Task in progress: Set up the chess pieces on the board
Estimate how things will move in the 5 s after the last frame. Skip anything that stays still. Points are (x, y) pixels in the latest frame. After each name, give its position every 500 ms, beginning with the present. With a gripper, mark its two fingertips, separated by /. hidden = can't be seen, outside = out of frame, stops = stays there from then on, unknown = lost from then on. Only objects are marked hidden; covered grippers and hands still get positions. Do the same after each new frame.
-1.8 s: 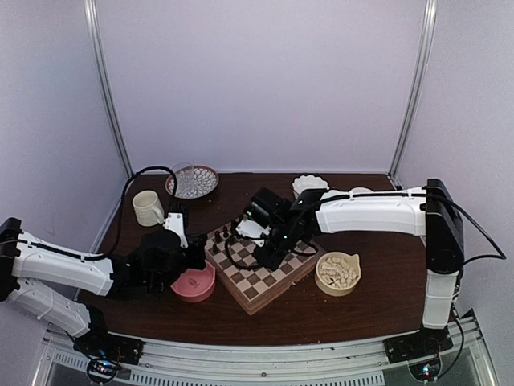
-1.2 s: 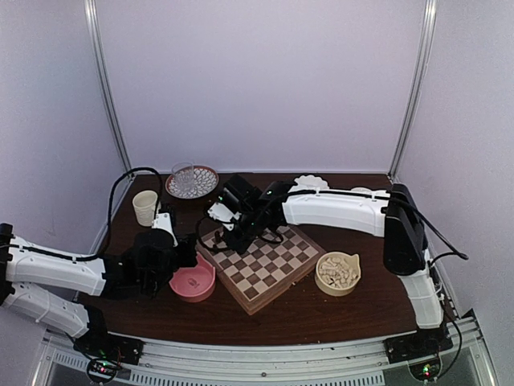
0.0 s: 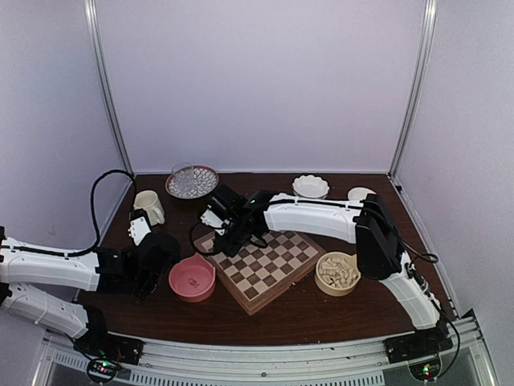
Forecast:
robot's left gripper: (162, 239)/(166, 238) (162, 240)/(165, 238) (162, 240)/(166, 238) (162, 240)/(166, 238) (162, 239)/(166, 238) (163, 239)/(166, 238) (179, 241)/(182, 240) (235, 250)/(237, 252) (260, 257)/(261, 259) (262, 271)/(264, 274) (262, 267)/(266, 272)
robot's right gripper: (227, 244)/(228, 243) (226, 243)/(227, 242) (226, 244)/(227, 242) (225, 243)/(228, 239) (225, 242)/(227, 240) (221, 242)/(225, 236) (230, 222)/(239, 212) (252, 253)/(261, 241) (266, 239)/(276, 229) (288, 219)/(300, 213) (288, 220)/(299, 215)

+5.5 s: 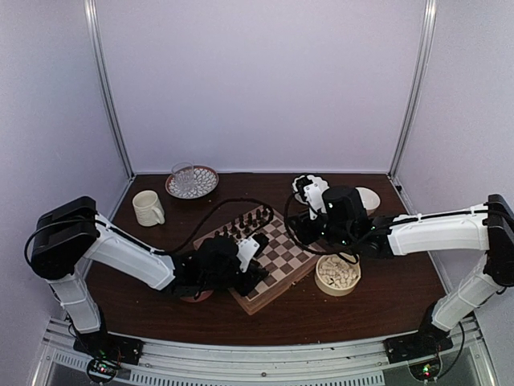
robot's right gripper: (288, 220)/(299, 215) (287, 220)/(299, 215) (288, 220)/(299, 215) (304, 212)/(316, 209) (322, 207)/(334, 207) (322, 206)/(333, 207) (320, 207)/(331, 208) (318, 210)/(329, 210) (316, 212)/(327, 212) stops

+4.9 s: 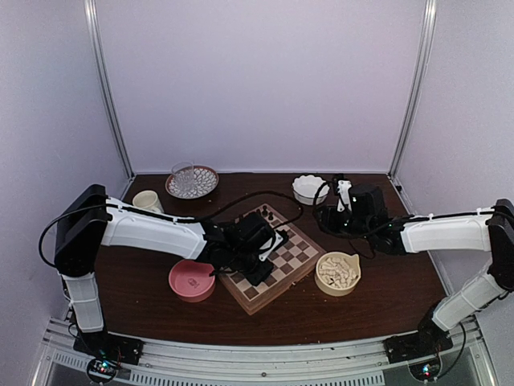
robot's left gripper: (263, 267)/(270, 273) (264, 267)/(268, 272) (264, 268)/(267, 271) (245, 245)/(248, 247) (207, 228)/(210, 229) (202, 228)/(205, 229) (204, 238)/(207, 239) (206, 239)/(209, 241) (206, 238)/(212, 240) (180, 221)/(201, 228) (138, 209)/(170, 218)
robot's right gripper: (314, 212)/(325, 212) (313, 213)/(324, 213) (313, 212)/(324, 212) (313, 211)/(324, 211) (313, 211)/(324, 211) (313, 211)/(324, 211) (313, 211)/(324, 211) (313, 211)/(324, 211) (313, 211)/(324, 211) (316, 208)/(329, 207) (358, 193)/(373, 190)

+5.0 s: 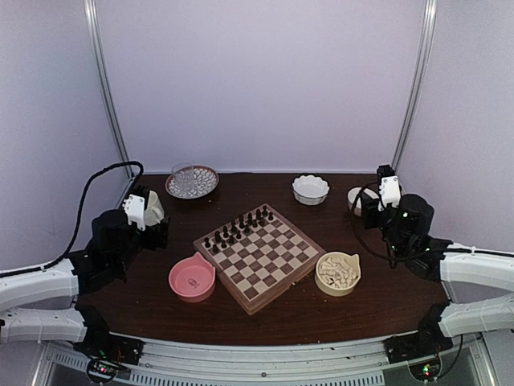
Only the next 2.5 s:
robot's left gripper: (137, 209)/(169, 217) (110, 224)/(141, 230) (107, 228)/(136, 229) (110, 224)/(133, 224) (117, 227)/(142, 229) (123, 222)/(147, 225)
robot's right gripper: (361, 193)/(379, 191) (386, 220)/(407, 218) (377, 210)/(404, 208) stops

